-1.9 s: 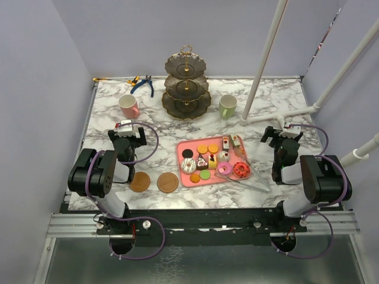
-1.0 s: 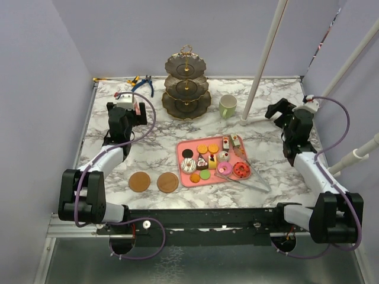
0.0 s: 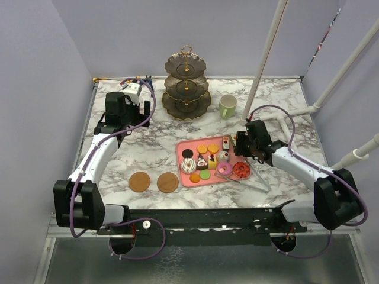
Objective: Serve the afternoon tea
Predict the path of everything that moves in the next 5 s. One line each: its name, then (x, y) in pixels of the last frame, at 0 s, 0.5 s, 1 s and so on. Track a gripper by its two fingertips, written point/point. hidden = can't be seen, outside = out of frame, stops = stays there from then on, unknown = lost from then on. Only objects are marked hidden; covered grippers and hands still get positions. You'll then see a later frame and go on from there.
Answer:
metal serving tongs: (246, 175) (240, 177) (233, 179) (225, 177) (216, 172) (208, 168) (207, 167) (211, 161) (203, 120) (191, 84) (195, 89)
pink donut: (224, 169) (221, 166) (218, 163) stops
red fruit tart: (241, 170) (237, 170) (232, 170) stops
yellow roll cake: (212, 162) (210, 157) (207, 153) stops
robot's left gripper: (130, 112)/(150, 116) (128, 111)/(149, 116) (128, 111)/(149, 118) (142, 114)/(159, 126) (180, 130)/(183, 155) (184, 150)/(177, 170) (180, 163)/(177, 167) (182, 170)/(182, 170) (192, 150)/(192, 150) (191, 120)/(191, 120) (192, 130)/(192, 130)
robot's right gripper: (235, 151)/(246, 151) (238, 153)/(241, 153) (238, 154)/(238, 154) (237, 151)/(238, 151) (218, 140)/(218, 140) (206, 142)/(206, 142) (199, 141)/(199, 141) (192, 143)/(209, 129) (216, 135)/(232, 115) (199, 135)/(210, 119) (207, 119)/(206, 99)

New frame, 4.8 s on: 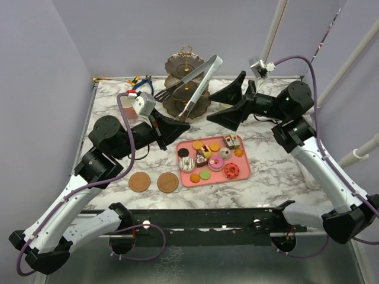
metal serving tongs: (192, 86) (200, 93) (205, 93) (207, 92) (209, 92) (206, 91) (206, 92) (206, 94) (207, 96) (207, 96) (207, 99)
robot's left gripper: (190, 125)/(190, 125) (195, 134)/(195, 134) (197, 132)/(197, 133) (200, 132)/(200, 132) (200, 131)/(200, 131) (197, 128)/(197, 128) (195, 130)/(195, 130) (196, 133)/(196, 133) (197, 132)/(197, 132) (197, 132)/(197, 132) (197, 135)/(197, 135)
robot's right gripper: (208, 116)/(209, 98) (207, 114)/(206, 91) (207, 113)/(201, 91) (208, 118)/(199, 95) (204, 121)/(194, 99) (208, 114)/(209, 88) (211, 103)/(218, 75) (211, 106)/(211, 76) (208, 110)/(204, 82) (205, 110)/(201, 83) (205, 113)/(200, 86)

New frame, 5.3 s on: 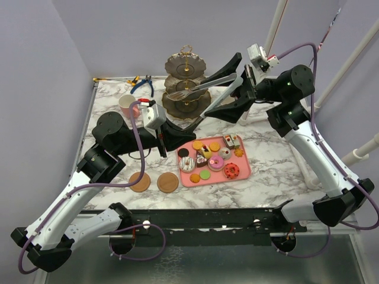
metal serving tongs: (207, 99) (205, 99) (207, 99) (205, 104) (205, 110) (204, 107) (203, 100) (202, 96) (204, 96) (206, 97) (208, 98)
robot's right gripper: (205, 113)/(200, 86) (203, 114)/(197, 90) (202, 113)/(198, 97) (202, 117)/(198, 98) (204, 123)/(197, 104) (202, 131)/(195, 111) (209, 129)/(207, 98) (204, 116)/(203, 85) (200, 116)/(197, 86) (199, 115)/(197, 85) (199, 117)/(194, 91)

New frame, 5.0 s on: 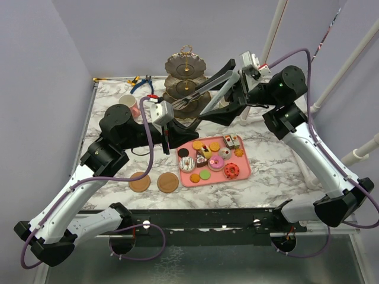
metal serving tongs: (208, 98) (209, 99) (212, 104) (213, 113) (212, 140) (207, 152) (194, 155) (190, 154) stops
robot's left gripper: (200, 135)/(200, 135) (199, 136)/(199, 136) (192, 114)/(200, 142) (172, 102)/(190, 120) (160, 109)/(179, 118) (157, 111)/(177, 120) (152, 110)/(172, 118) (149, 109)/(170, 116) (148, 107)/(169, 115) stops
robot's right gripper: (199, 116)/(195, 90) (199, 117)/(193, 95) (199, 116)/(197, 97) (200, 120)/(206, 105) (203, 141)/(211, 131) (204, 151)/(213, 141) (187, 154)/(195, 143) (183, 152)/(191, 141) (184, 155)/(192, 144) (184, 159)/(193, 147) (184, 158)/(191, 148)

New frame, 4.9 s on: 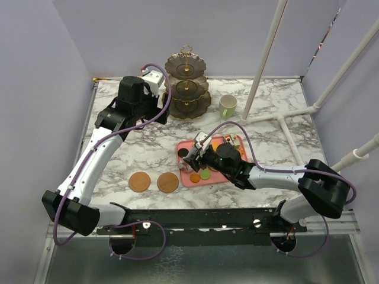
metal serving tongs: (191, 157) (190, 147) (194, 120) (200, 111) (201, 104) (201, 101) (201, 102) (207, 100) (213, 105) (218, 118) (223, 132)
white striped donut: (187, 165) (183, 153) (187, 125) (194, 117) (194, 109) (195, 107) (194, 106) (192, 106) stops
robot's left gripper: (147, 105)/(169, 112) (147, 103)/(169, 111) (148, 103)/(169, 111) (147, 100)/(168, 108) (146, 100)/(168, 107) (145, 100)/(167, 106) (144, 100)/(166, 106) (149, 90)/(171, 96) (164, 65)/(184, 70) (176, 56)/(192, 61) (183, 52)/(190, 54)
robot's right gripper: (184, 158)/(191, 148) (183, 148)/(191, 138) (187, 119)/(196, 111) (194, 109)/(203, 102) (195, 101)/(204, 95) (196, 97)/(206, 93) (196, 99)/(206, 94) (197, 101)/(208, 97) (204, 99)/(214, 94) (213, 113)/(222, 108) (219, 127)/(227, 122)

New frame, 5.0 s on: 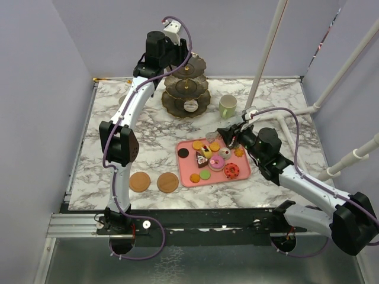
metal serving tongs: (224, 133) (227, 138) (227, 138) (227, 138) (227, 138) (227, 138) (228, 140) (226, 144) (222, 149) stops
three-tier cake stand: (186, 86) (186, 86) (185, 86) (185, 86) (185, 86) (187, 88) (187, 94) (185, 97) stops
robot's left gripper: (183, 52)/(190, 54) (185, 57)/(187, 57) (184, 54)/(186, 54) (174, 51)/(192, 57) (184, 52)/(193, 55) (189, 54)/(190, 54) (188, 60)/(188, 60) (185, 64)/(186, 65) (173, 55)/(192, 64) (164, 53)/(185, 63) (163, 55)/(184, 65)
robot's right gripper: (219, 128)/(227, 123) (222, 134)/(230, 130) (223, 134)/(231, 130) (223, 134)/(231, 130) (223, 134)/(231, 130) (223, 134)/(231, 130) (224, 135)/(232, 131) (221, 140)/(229, 135) (216, 147)/(224, 142) (217, 148)/(227, 142) (217, 150)/(227, 144)

